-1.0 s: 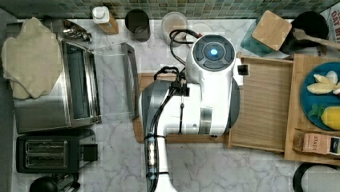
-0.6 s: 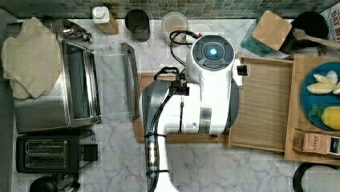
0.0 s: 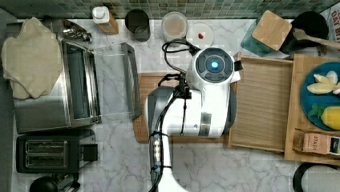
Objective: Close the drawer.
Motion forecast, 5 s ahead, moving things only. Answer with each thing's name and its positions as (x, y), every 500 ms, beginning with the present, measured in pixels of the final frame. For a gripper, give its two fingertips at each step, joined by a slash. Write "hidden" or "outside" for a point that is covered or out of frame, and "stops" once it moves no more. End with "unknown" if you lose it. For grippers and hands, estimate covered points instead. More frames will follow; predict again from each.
wooden drawer: (264, 104) (264, 104) (264, 104) (264, 104) (264, 104) (268, 104) (278, 105) (296, 106) (313, 108) stops
gripper: (199, 89)/(194, 86) (202, 95)/(198, 93) (206, 90)/(202, 89) (204, 100)/(199, 99) (210, 102)/(206, 101) (219, 98)/(215, 97) (229, 100)/(224, 99) (258, 103)/(254, 103) (272, 106)/(268, 104) stops

